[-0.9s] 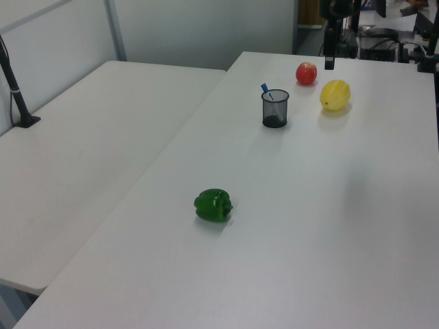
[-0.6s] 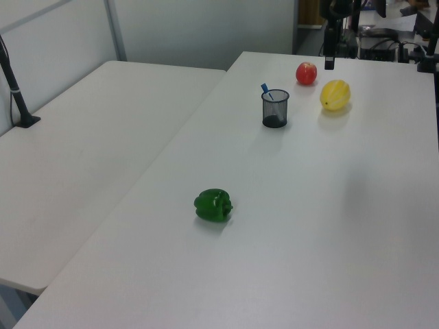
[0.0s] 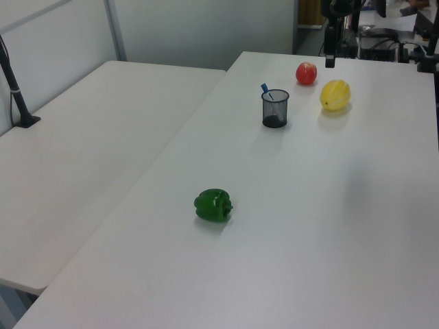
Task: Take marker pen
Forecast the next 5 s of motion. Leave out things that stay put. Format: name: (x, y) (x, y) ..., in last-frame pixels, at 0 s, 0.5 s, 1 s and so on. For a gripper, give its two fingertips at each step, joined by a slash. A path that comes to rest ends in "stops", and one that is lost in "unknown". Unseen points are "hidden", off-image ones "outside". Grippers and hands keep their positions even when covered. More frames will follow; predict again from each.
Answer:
blue and white marker pen: (273, 104) (273, 104) (273, 104) (273, 104) (273, 104) (273, 104) (274, 103) (275, 102) (272, 82) (272, 58) (288, 75)
gripper: (335, 53)/(330, 67) (336, 49)/(327, 62) (311, 53)/(299, 65) (287, 64)/(275, 76) (276, 74)/(264, 86) (269, 81)/(261, 89) (264, 87)/(261, 90) (263, 86)/(260, 88) (260, 67)/(257, 70) (260, 37)/(257, 39) (267, 59)/(265, 61)

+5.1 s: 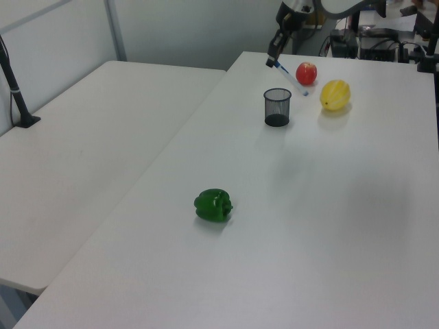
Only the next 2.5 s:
blue and white marker pen: (291, 79) (321, 95) (326, 112) (315, 143) (307, 163) (304, 169)
gripper: (272, 64)/(269, 66) (299, 85)/(297, 88) (300, 103)/(299, 106) (289, 137)/(288, 140) (287, 148)/(284, 154) (289, 138)/(281, 154)

